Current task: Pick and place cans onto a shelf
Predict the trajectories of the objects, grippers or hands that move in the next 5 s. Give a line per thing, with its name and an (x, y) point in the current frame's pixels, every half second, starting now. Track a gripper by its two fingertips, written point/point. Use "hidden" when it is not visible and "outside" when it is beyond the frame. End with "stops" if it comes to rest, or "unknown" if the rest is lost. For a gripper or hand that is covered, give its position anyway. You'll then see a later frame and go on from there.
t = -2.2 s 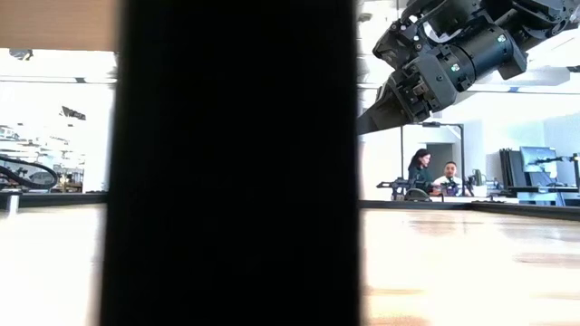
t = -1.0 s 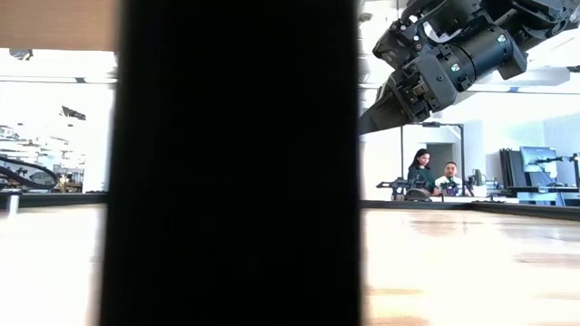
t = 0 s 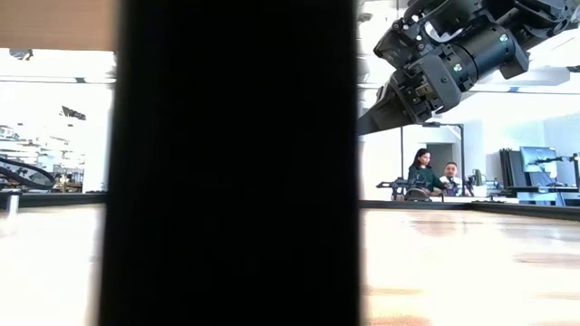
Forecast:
right gripper: (335, 138)/(333, 136) (335, 138)/(333, 136) (335, 139)/(333, 137) (335, 139)/(333, 137) (335, 139)/(333, 137) (335, 140)/(333, 138) (335, 140)/(333, 139) (335, 140)/(333, 139) (341, 136)/(338, 134) (369, 127)/(368, 123) (404, 115)/(403, 112)

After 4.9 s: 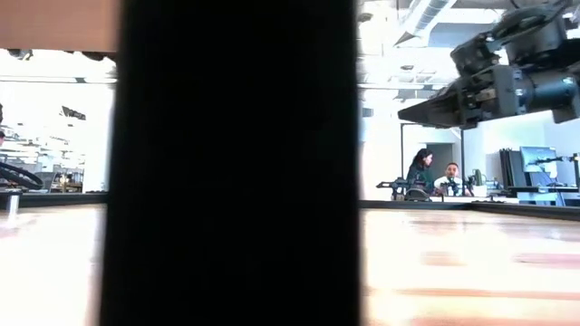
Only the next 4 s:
right gripper: (399, 116)/(398, 112) (423, 113)/(422, 110) (431, 110)/(430, 107) (438, 107)/(437, 104) stops
left gripper: (161, 54)/(163, 52) (165, 71)/(167, 68) (164, 83)/(166, 80) (163, 95)/(165, 92) (163, 100)/(165, 97) stops

